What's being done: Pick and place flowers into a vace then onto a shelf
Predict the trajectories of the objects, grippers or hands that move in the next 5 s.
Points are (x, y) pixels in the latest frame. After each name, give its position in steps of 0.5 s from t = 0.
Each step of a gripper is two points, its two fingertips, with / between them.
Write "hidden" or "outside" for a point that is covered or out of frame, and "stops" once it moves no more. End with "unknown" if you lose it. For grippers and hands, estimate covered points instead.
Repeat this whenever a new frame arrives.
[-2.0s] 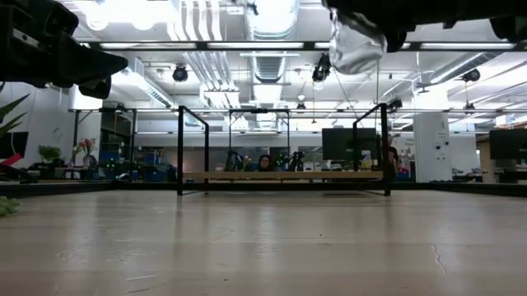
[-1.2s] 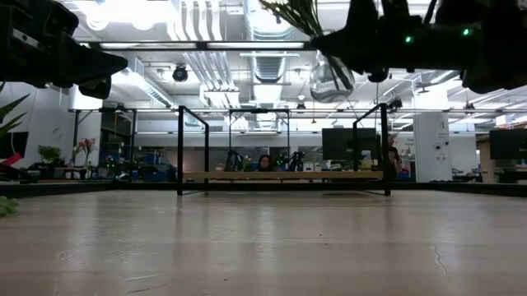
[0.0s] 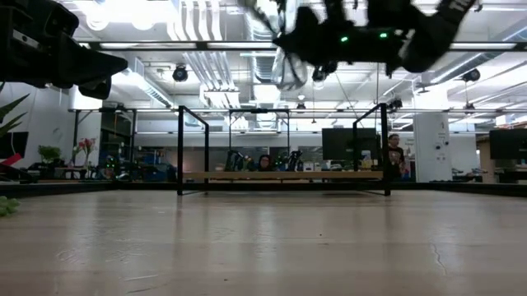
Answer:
round glass vase with colorful flowers: (272, 16) (250, 41) (265, 68) (277, 87) (280, 94) (274, 97) (274, 97) (287, 94) (301, 90) stops
robot's right gripper: (278, 37)/(284, 42) (259, 58)/(265, 63) (274, 98)/(281, 102) (294, 117)/(301, 120) (300, 119)/(307, 120) (289, 132)/(297, 132) (287, 137)/(295, 138) (286, 138)/(296, 139) (286, 137)/(298, 138) (295, 133)/(311, 135) (292, 131)/(307, 134)

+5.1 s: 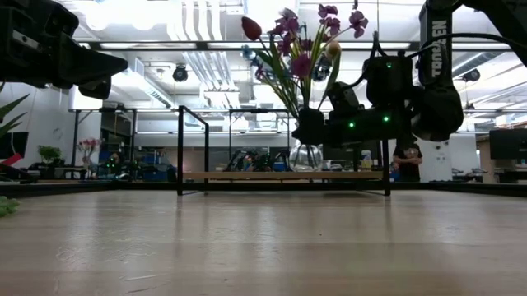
round glass vase with colorful flowers: (306, 90) (309, 91) (320, 95) (325, 95) (325, 93) (329, 90) (336, 84) (337, 86) (335, 84) (333, 84) (329, 84)
wooden shelf with black metal frame: (283, 161) (283, 161) (283, 161) (283, 161) (283, 161) (288, 160) (296, 158) stops
robot's right gripper: (294, 132)/(307, 134) (301, 133)/(310, 134) (318, 137)/(328, 137) (323, 135)/(333, 136) (316, 135)/(333, 136) (327, 125)/(349, 127) (335, 118)/(355, 120) (334, 132)/(354, 132) (333, 128)/(353, 134) (330, 127)/(348, 135) (328, 129)/(344, 132)

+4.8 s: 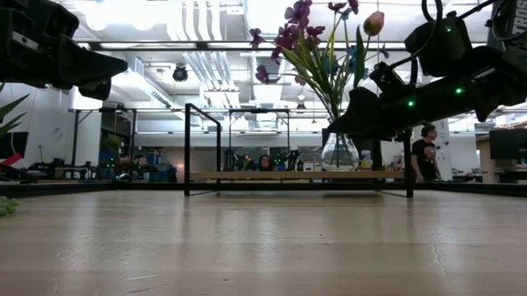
robot's right gripper: (329, 128)/(346, 133) (325, 121)/(339, 123) (323, 104)/(338, 113) (323, 104)/(338, 112) (323, 93)/(338, 105) (324, 75)/(337, 90) (331, 55)/(343, 70) (345, 56)/(355, 70) (365, 47)/(366, 62) (413, 26)/(387, 53) (422, 59)/(416, 63)

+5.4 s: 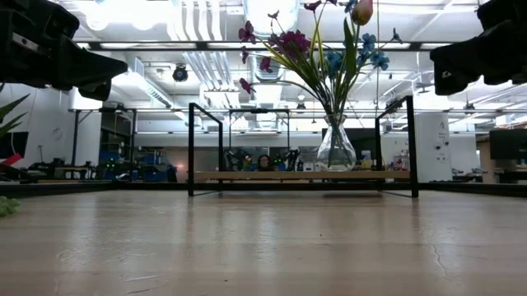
robot's left gripper: (123, 68)/(123, 68) (128, 59)/(124, 56) (129, 17)/outside outside outside outside outside outside stops
robot's right gripper: (431, 53)/(431, 53) (444, 31)/(443, 31) (444, 33)/(443, 33) (444, 33)/(443, 33) (443, 40)/(443, 40) (443, 40)/(443, 40) (440, 43)/(440, 43) (440, 44)/(440, 44) (440, 49)/(440, 49) stops

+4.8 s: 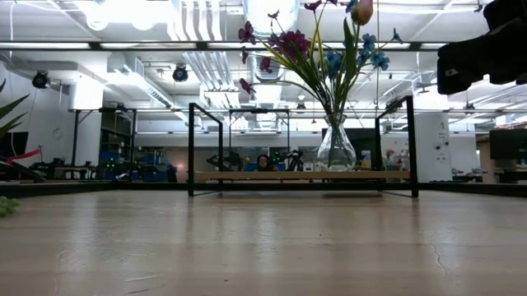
slim glass vase with flowers: hidden hidden hidden hidden hidden hidden hidden hidden (12, 33) (129, 14) (203, 7)

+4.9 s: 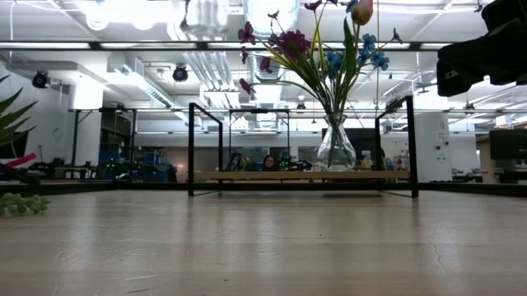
slim glass vase with flowers: (203, 7) hidden hidden (233, 15) (230, 39) (235, 63) (240, 83) (239, 87) (243, 86) (250, 86) (252, 88)
robot's left gripper: outside outside outside (225, 14)/(237, 14) (222, 55)/(233, 52) (222, 86)/(234, 83) (232, 108)/(243, 105) (231, 114)/(242, 112) (230, 116)/(241, 114) (241, 102)/(253, 98) (244, 114)/(256, 111)

